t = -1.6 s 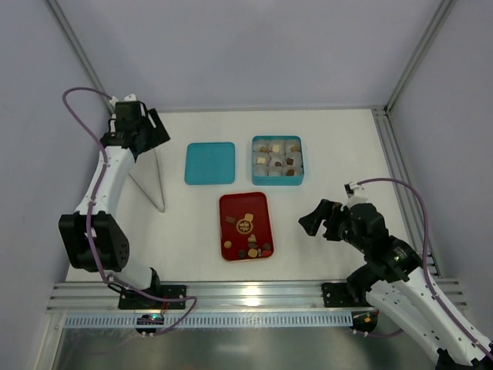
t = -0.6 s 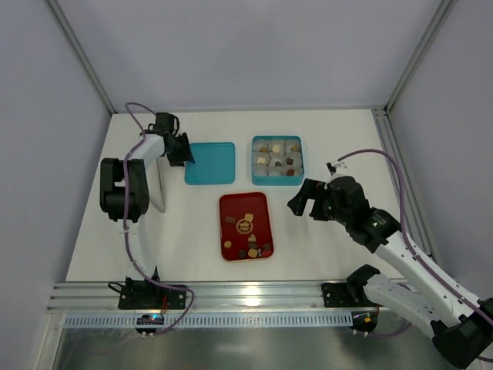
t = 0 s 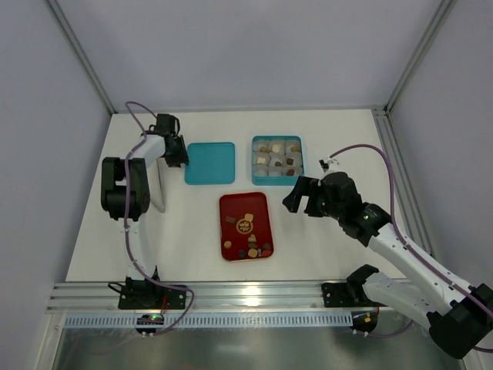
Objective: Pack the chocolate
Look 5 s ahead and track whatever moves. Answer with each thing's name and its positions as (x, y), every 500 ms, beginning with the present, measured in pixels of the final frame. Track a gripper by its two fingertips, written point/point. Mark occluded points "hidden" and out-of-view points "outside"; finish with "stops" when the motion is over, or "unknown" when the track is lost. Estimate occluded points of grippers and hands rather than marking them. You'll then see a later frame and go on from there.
teal tin lid: (210, 163) (212, 162) (212, 162) (210, 161) (212, 162) (214, 163) (216, 162) (222, 163) (233, 162) (255, 158) (270, 154)
robot's left gripper: (182, 166)/(188, 165) (187, 165)/(188, 165) (187, 169)/(187, 169) (183, 162)/(183, 162) (185, 164)/(185, 164) (186, 166)/(187, 166) (188, 167)/(188, 167) (194, 168)/(194, 168) (191, 163)/(204, 158) (222, 159)/(243, 174) (255, 175)/(271, 197)
robot's right gripper: (285, 201)/(308, 204) (280, 201)/(304, 204) (273, 197)/(297, 200) (258, 188)/(280, 189) (244, 179)/(265, 181) (232, 169)/(252, 172) (225, 159)/(236, 165) (229, 165)/(230, 166) (238, 163)/(238, 164) (269, 161)/(270, 162) (279, 153)/(280, 154)

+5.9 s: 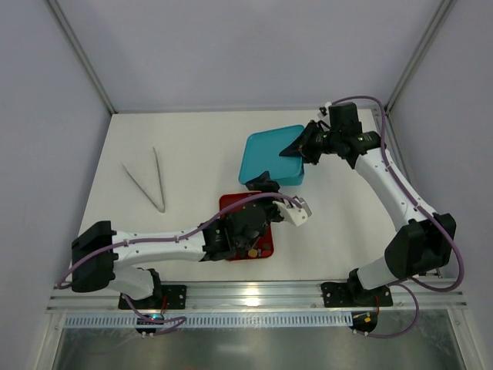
teal tin lid: (271, 155) (272, 157) (272, 156) (275, 149) (276, 141) (279, 144) (279, 144) (278, 142) (279, 148) stops
robot's left gripper: (268, 172)/(280, 192) (272, 164)/(280, 178) (281, 167)/(282, 168) (287, 161)/(288, 162) (275, 139)/(277, 141) (268, 127)/(269, 126) (275, 136)/(276, 136) (271, 133)/(271, 132) (272, 140)/(272, 139) stops
robot's right gripper: (281, 154)/(283, 156) (282, 157)/(283, 158) (281, 157)/(282, 158) (279, 142)/(293, 158) (310, 121)/(329, 136) (302, 130)/(324, 141) (298, 139)/(318, 148) (294, 145)/(313, 155) (292, 147)/(312, 157) (291, 150)/(310, 159) (290, 153)/(309, 162)

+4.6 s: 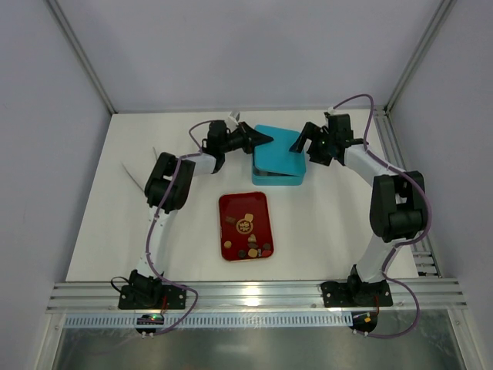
robot's left gripper: (272, 141)/(272, 140) (271, 143)/(272, 139) (268, 143)/(269, 137) (260, 143)/(261, 138) (256, 145)/(257, 140) (252, 146)/(253, 141) (250, 147)/(251, 142) (247, 152)/(250, 147) (246, 157)/(249, 151) (245, 155)/(249, 147) (248, 156)/(252, 148)
robot's right gripper: (291, 150)/(310, 160) (290, 153)/(308, 162) (289, 156)/(307, 165) (289, 155)/(307, 165) (288, 156)/(306, 165) (287, 156)/(305, 165) (287, 155)/(305, 164) (288, 155)/(304, 164) (288, 149)/(304, 157) (289, 152)/(306, 161) (290, 161)/(307, 170)

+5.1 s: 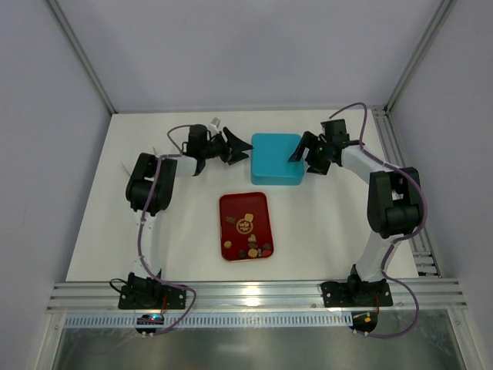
robot's left gripper: (249, 156)/(252, 148) (251, 157)/(255, 150) (251, 159)/(256, 151) (251, 160)/(255, 153) (250, 163)/(256, 156) (251, 169)/(258, 164) (251, 175)/(260, 170) (245, 144)/(255, 138) (243, 153)/(253, 148) (244, 154)/(253, 148) (248, 151)/(255, 147)
robot's right gripper: (290, 161)/(307, 171) (289, 161)/(305, 172) (289, 158)/(304, 169) (289, 156)/(304, 167) (289, 155)/(305, 166) (288, 159)/(302, 167) (287, 162)/(302, 170) (288, 151)/(306, 160) (285, 144)/(302, 153) (285, 144)/(301, 152) (282, 141)/(297, 148)

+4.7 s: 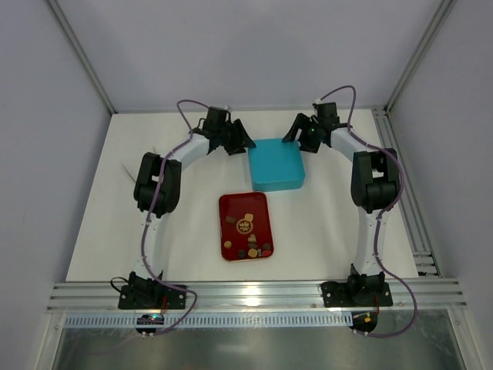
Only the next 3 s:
teal tin lid: (276, 163) (276, 162) (275, 162) (269, 171) stops
teal chocolate box: (276, 166) (276, 165) (275, 166) (269, 174) stops
robot's left gripper: (246, 152)/(254, 147) (248, 151)/(255, 147) (248, 150)/(253, 147) (252, 150)/(256, 148) (250, 150)/(256, 147) (236, 151)/(247, 147) (221, 139)/(234, 136)
robot's right gripper: (283, 142)/(298, 150) (282, 140)/(296, 147) (282, 139)/(296, 145) (278, 151)/(288, 154) (281, 149)/(296, 155) (299, 127)/(316, 136) (311, 140)/(332, 150)

